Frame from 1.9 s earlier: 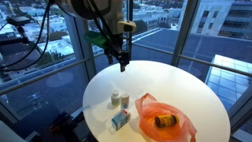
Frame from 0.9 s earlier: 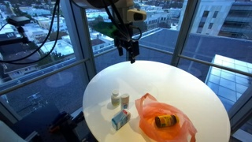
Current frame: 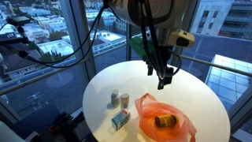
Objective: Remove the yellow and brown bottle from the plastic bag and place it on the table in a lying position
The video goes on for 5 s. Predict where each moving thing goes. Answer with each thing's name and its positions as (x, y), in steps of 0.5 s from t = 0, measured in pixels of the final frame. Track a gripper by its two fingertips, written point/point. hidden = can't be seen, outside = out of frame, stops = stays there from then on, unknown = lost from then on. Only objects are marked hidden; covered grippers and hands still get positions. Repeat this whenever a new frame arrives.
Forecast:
yellow and brown bottle: (167, 121) (167, 121) (167, 121) (167, 121) (167, 121) (167, 121) (167, 121) (166, 120) (168, 117) (171, 109) (168, 107)
orange plastic bag: (165, 121) (165, 121) (165, 121) (165, 121) (165, 121) (165, 121) (165, 121) (165, 121) (166, 120) (166, 117) (167, 116)
gripper: (160, 90)/(150, 77) (170, 106)/(160, 91) (173, 109)/(161, 94) (173, 111)/(162, 96) (174, 122)/(163, 105) (171, 130)/(161, 114) (169, 129)/(159, 114) (167, 127)/(158, 114) (167, 122)/(161, 115) (171, 114)/(165, 107) (168, 112)/(162, 105)

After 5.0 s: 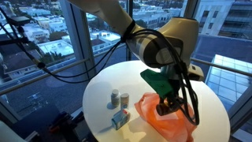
yellow and brown bottle: (168, 107) (158, 114) (149, 122) (138, 129) (135, 129) (138, 126) (144, 120) (148, 117) (149, 118) (149, 119) (148, 120)
orange plastic bag: (167, 116) (167, 116) (167, 117) (167, 118) (168, 116) (170, 115) (173, 113) (176, 110) (178, 110) stops
gripper: (168, 112)/(162, 105) (158, 120)/(151, 112) (151, 128)/(143, 119) (138, 136)/(131, 126) (135, 136)/(128, 127) (136, 134)/(130, 125) (144, 125)/(138, 117) (151, 119)/(145, 113) (150, 122)/(144, 115) (149, 124)/(143, 117) (155, 124)/(143, 111)

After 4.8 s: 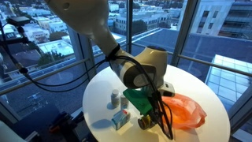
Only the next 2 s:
gripper: (151, 125)/(142, 115) (158, 118)/(145, 105) (151, 106)/(138, 93) (136, 94)/(122, 82) (125, 87)/(111, 75)

